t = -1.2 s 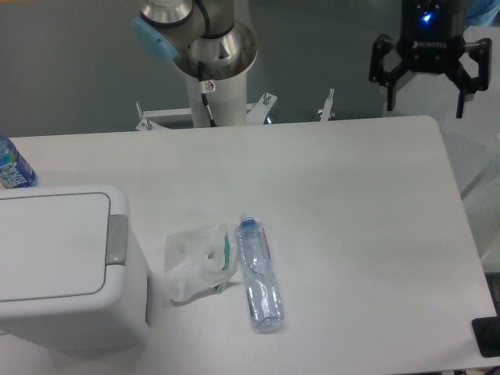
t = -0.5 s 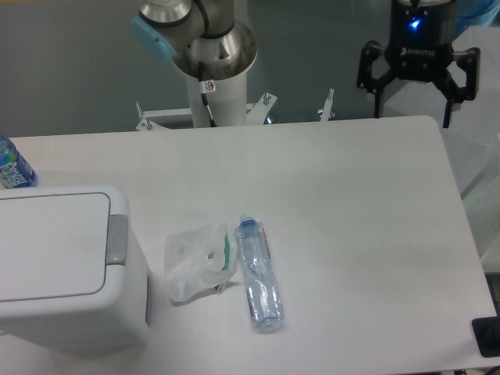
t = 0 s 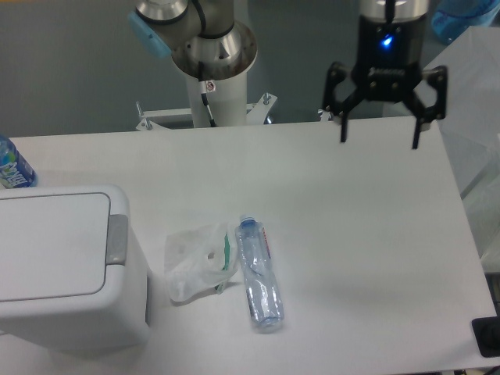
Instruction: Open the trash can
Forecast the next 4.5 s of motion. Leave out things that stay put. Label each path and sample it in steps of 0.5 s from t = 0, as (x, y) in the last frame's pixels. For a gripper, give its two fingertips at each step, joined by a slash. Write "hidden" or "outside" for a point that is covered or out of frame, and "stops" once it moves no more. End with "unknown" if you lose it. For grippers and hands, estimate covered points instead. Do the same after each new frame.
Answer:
gripper: (413, 145)/(347, 140) (342, 193)/(275, 191) (272, 223)/(206, 224) (239, 230)/(175, 230) (206, 241)/(143, 238) (189, 247)/(126, 243) (185, 250)/(123, 245) stops

